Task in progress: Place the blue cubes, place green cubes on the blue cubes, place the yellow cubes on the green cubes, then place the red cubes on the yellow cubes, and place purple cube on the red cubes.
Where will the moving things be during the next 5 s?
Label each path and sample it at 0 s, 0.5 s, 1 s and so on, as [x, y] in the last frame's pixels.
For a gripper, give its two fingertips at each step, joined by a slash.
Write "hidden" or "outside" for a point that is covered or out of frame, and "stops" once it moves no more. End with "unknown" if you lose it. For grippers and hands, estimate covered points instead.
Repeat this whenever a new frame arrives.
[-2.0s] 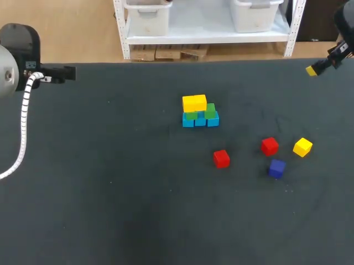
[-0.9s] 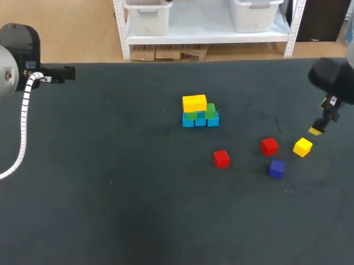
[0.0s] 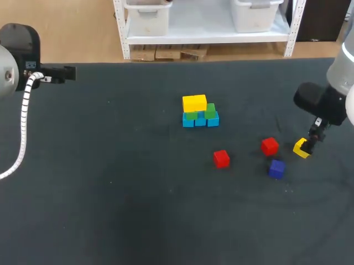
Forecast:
yellow cube: [303, 147] [303, 147] [288, 128] [273, 109] [241, 102] [223, 100] [218, 100] [215, 98] [213, 98] stops
robot's right gripper: [303, 155]/[313, 135] [301, 154]/[307, 141] [302, 133]/[301, 124] [275, 113]/[273, 103] [240, 103]/[238, 94] [223, 105]/[221, 96] [218, 104]/[216, 95] [215, 102]/[214, 94] [215, 101]/[214, 94] [216, 103]/[215, 96] [216, 104]/[215, 96]

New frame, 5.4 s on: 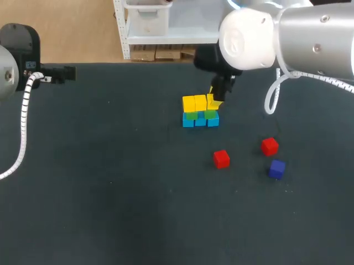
robot's right gripper: [214, 105]/[213, 97] [214, 105]/[213, 97] [214, 108]/[212, 95] [218, 108]/[216, 90] [227, 103]/[226, 93] [223, 98]/[223, 98] [222, 98]/[222, 98] [221, 98]/[221, 97] [228, 97]/[229, 90] [252, 117]/[249, 95] [270, 140]/[263, 116]

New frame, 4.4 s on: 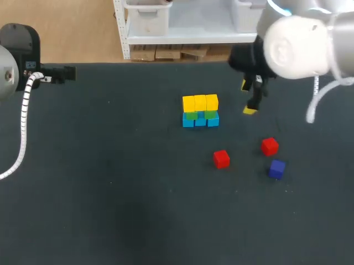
red cube: [269, 146] [269, 146] [269, 146] [269, 146] [261, 135] [247, 117] [229, 103] [212, 95] [209, 94] stops
robot's right gripper: [247, 112]/[245, 91] [266, 138]/[258, 114] [278, 150]/[267, 127] [276, 151]/[268, 137] [271, 143]/[267, 135] [257, 122]/[254, 113] [228, 102]/[225, 93] [213, 98]/[211, 89] [211, 98]/[209, 90] stops

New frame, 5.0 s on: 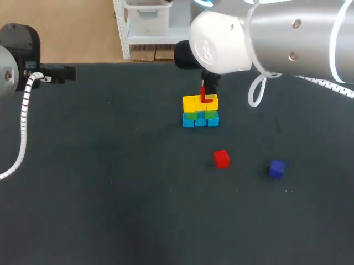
robot's right gripper: [209, 98]/[207, 90] [209, 97]/[207, 89] [209, 98]/[208, 88] [213, 103]/[209, 80] [239, 103]/[234, 79] [263, 135]/[254, 109] [252, 162]/[241, 132] [237, 169]/[225, 141] [227, 167]/[221, 151] [225, 165]/[219, 150] [230, 170]/[218, 143]

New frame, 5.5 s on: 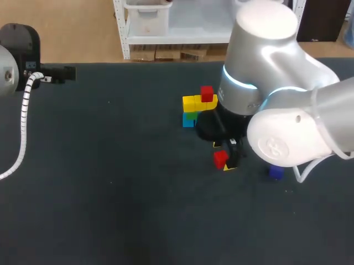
red cube: [221, 160] [227, 154] [229, 139] [217, 115] [199, 100] [191, 94] [192, 93] stops
robot's right gripper: [227, 168]/[217, 146] [229, 162]/[225, 152] [233, 144]/[229, 134] [226, 112]/[223, 101] [201, 103]/[199, 93] [194, 94]/[193, 85] [196, 95]/[195, 86] [198, 95]/[197, 87] [197, 94]/[196, 85] stops

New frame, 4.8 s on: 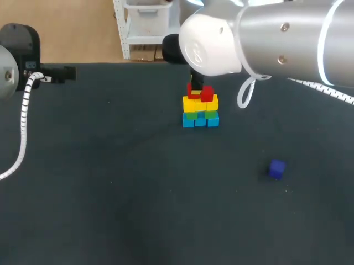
robot's right gripper: [196, 93]/[195, 84] [196, 94]/[195, 84] [196, 98]/[195, 78] [195, 95]/[194, 85] [196, 94]/[195, 86] [197, 98]/[196, 83] [203, 91]/[203, 65] [248, 93]/[248, 68] [282, 139]/[279, 112] [284, 172]/[282, 143] [279, 181]/[280, 151]

